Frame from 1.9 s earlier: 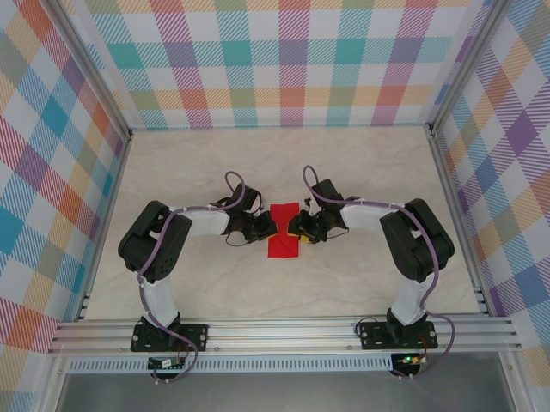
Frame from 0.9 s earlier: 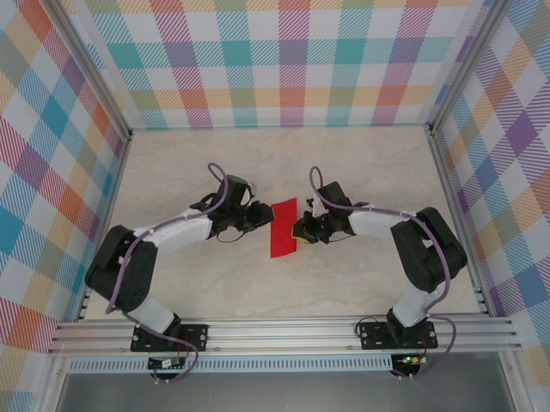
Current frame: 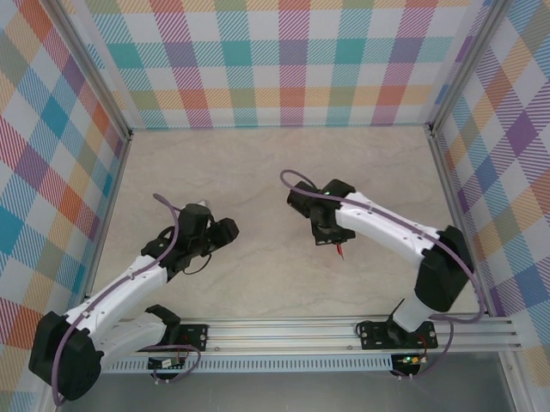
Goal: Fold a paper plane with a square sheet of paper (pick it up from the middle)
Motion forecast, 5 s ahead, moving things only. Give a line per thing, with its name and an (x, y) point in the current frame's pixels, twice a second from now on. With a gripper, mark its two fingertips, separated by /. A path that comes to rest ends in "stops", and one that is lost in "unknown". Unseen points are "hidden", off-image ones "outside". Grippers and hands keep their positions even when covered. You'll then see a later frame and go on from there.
red folded paper: (338, 235) (301, 241) (291, 242) stops
left gripper: (235, 234)/(233, 237) (219, 239)/(216, 241) (244, 236)/(242, 238) (272, 234)/(270, 236) (283, 238)/(280, 239) (283, 238)/(280, 239) (283, 238)/(280, 239) (283, 239)/(280, 239) (291, 253)/(288, 256) (302, 275)/(295, 280) (298, 269)/(293, 273)
right gripper: (336, 242)/(339, 243) (294, 250)/(292, 251) (300, 252)/(305, 256) (306, 251)/(317, 257) (298, 249)/(309, 255) (297, 251)/(307, 257) (294, 245)/(302, 251) (294, 242)/(297, 244) (295, 241)/(297, 243) (295, 241)/(297, 243) (297, 237)/(299, 239)

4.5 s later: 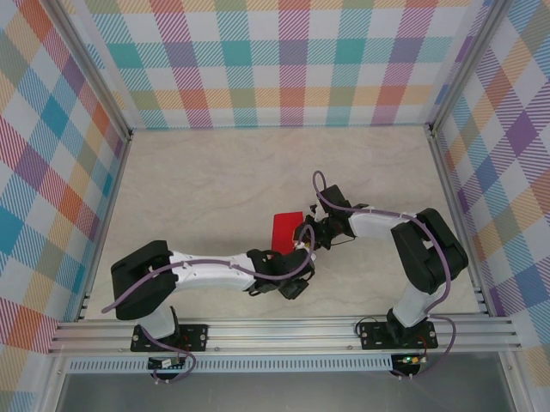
left gripper: (302, 275)/(295, 280) (298, 269)/(293, 273) (295, 264)/(291, 267) (291, 258)/(288, 261) (283, 253)/(281, 255) (278, 248)/(276, 250) (276, 244)/(274, 247) stops
right gripper: (295, 241)/(297, 243) (297, 237)/(299, 239) (299, 233)/(301, 235) (300, 230)/(302, 231) (295, 228)/(298, 230) (293, 227)/(295, 229) (292, 227)/(295, 229) (292, 227)/(295, 229) (292, 227)/(295, 229) (292, 227)/(295, 229) (295, 222)/(298, 224)

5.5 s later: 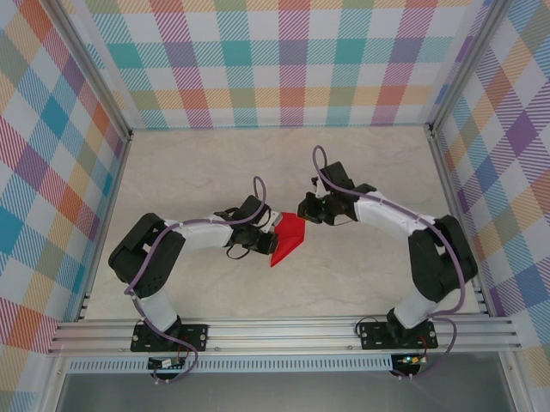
right gripper: (298, 216)/(301, 218) (279, 259)/(281, 260) (273, 260)/(275, 262) (273, 263)/(276, 264) (272, 265)/(274, 267) (276, 262)/(278, 264) (276, 255)/(279, 257) (279, 250)/(282, 251) (284, 245)/(286, 246) (289, 240)/(292, 242) (293, 240)/(296, 242)

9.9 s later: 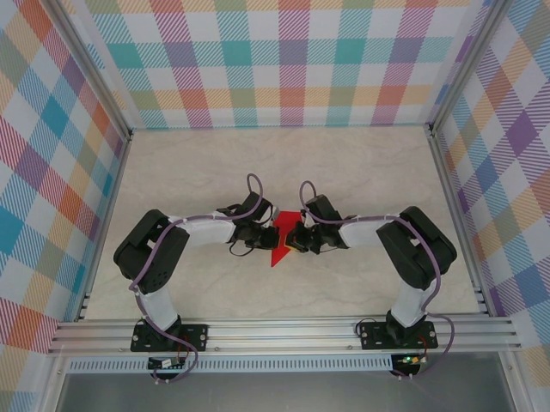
left gripper: (278, 241)/(278, 244) (278, 241)/(278, 244) (278, 241)/(278, 244) (278, 241)/(278, 244) (278, 241)/(278, 244) (278, 241)/(278, 244) (278, 241)/(278, 244) (281, 241)/(280, 244) (285, 252)/(283, 254) (284, 256)/(281, 257) (279, 256)/(276, 258)
right gripper: (285, 245)/(288, 247) (290, 242)/(292, 243) (294, 238)/(297, 240) (298, 235)/(301, 237) (300, 233)/(302, 235) (294, 236)/(297, 238) (290, 239)/(293, 241) stops

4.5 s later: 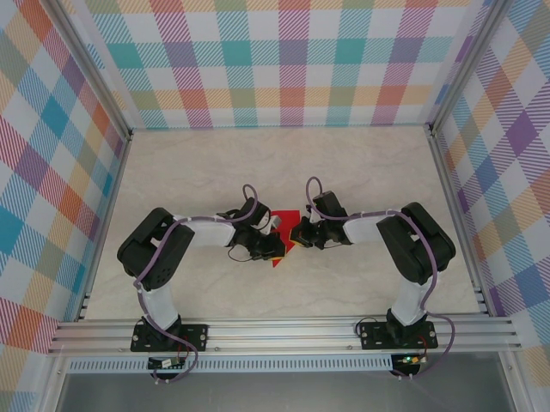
left gripper: (284, 256)/(281, 257) (279, 256)/(276, 258) (274, 256)/(272, 258) (272, 251)/(271, 254) (275, 242)/(274, 244) (274, 241)/(272, 243) (274, 241)/(272, 243) (272, 243)/(271, 245) (272, 254)/(270, 256) (273, 263)/(270, 266) (275, 266)/(271, 269)
right gripper: (290, 239)/(292, 241) (289, 238)/(292, 240) (289, 236)/(292, 238) (291, 234)/(296, 237) (295, 233)/(303, 239) (292, 236)/(300, 241) (290, 234)/(297, 239) (289, 238)/(291, 240) (283, 241)/(286, 243) stops

